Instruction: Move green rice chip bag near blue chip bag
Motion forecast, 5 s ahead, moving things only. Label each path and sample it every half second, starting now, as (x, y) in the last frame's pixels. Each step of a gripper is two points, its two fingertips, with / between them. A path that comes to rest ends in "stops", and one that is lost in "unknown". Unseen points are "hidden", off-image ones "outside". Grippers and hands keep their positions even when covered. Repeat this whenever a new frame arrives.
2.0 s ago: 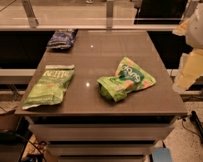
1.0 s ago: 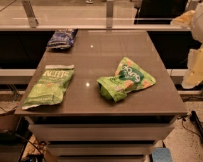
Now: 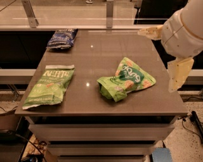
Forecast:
green Dang rice chip bag: (126, 80) (126, 80) (126, 80) (126, 80) (126, 80) (125, 80) (123, 79) (122, 79) (122, 78) (121, 76) (121, 68)
robot gripper: (138, 33)/(171, 91) (125, 44)/(159, 95) (114, 53)/(148, 96) (110, 56)/(141, 95) (109, 57)/(138, 93) (110, 59)/(135, 91) (113, 66)/(131, 88) (114, 67)/(130, 87) (115, 68)/(128, 86) (114, 66)/(128, 83) (115, 59)/(126, 74)

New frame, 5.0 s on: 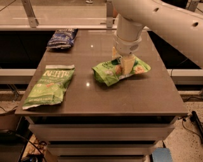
green Dang rice chip bag: (121, 68) (119, 59) (116, 51) (113, 45) (110, 40) (107, 39) (104, 39) (101, 40) (98, 41) (96, 42) (96, 42)
robot gripper: (115, 59)/(126, 74) (113, 50)/(124, 65) (110, 43)/(121, 57) (108, 36)/(117, 50) (106, 32)/(114, 45) (103, 31)/(111, 44) (100, 31)/(108, 43) (97, 32)/(104, 44) (94, 34)/(102, 46) (92, 35)/(100, 47) (92, 35)/(100, 47)

